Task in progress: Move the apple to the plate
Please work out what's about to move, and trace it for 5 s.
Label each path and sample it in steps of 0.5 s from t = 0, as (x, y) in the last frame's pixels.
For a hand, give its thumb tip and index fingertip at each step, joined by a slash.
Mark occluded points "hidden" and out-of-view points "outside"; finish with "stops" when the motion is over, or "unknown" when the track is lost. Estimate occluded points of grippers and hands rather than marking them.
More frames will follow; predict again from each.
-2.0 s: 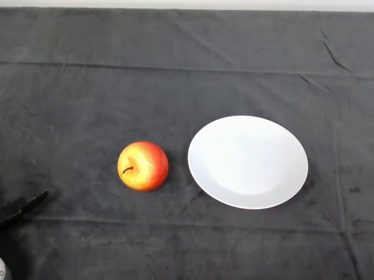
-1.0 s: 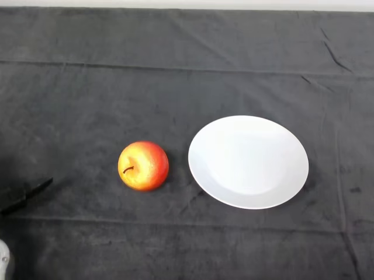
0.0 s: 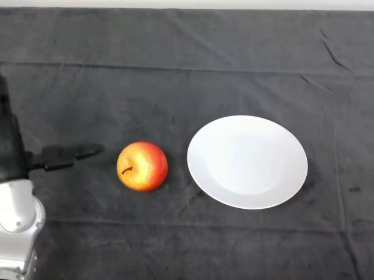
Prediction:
red and yellow apple: (143, 166) (143, 166) (143, 166) (143, 166) (143, 166) (148, 171) (150, 169) (148, 156) (158, 143) (194, 131) (214, 143)
black robot hand: (103, 149)/(0, 34) (131, 185)/(54, 68) (140, 205)/(92, 81) (147, 218)/(108, 97) (160, 218)/(127, 99) (162, 199)/(162, 140) (163, 197)/(164, 138) (163, 186)/(163, 123) (172, 174)/(173, 110) (205, 162)/(212, 97) (223, 173)/(233, 112)

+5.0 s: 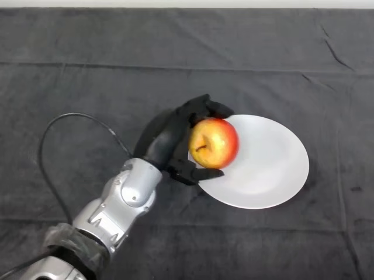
red and yellow apple: (214, 143) (232, 156) (241, 163) (254, 172) (243, 167) stops
black robot hand: (223, 173)/(233, 112) (240, 186)/(254, 127) (241, 201)/(255, 111) (232, 206)/(237, 86) (185, 156)/(167, 28) (147, 133)/(86, 0) (85, 135)/(0, 9) (32, 126)/(0, 23) outside outside outside

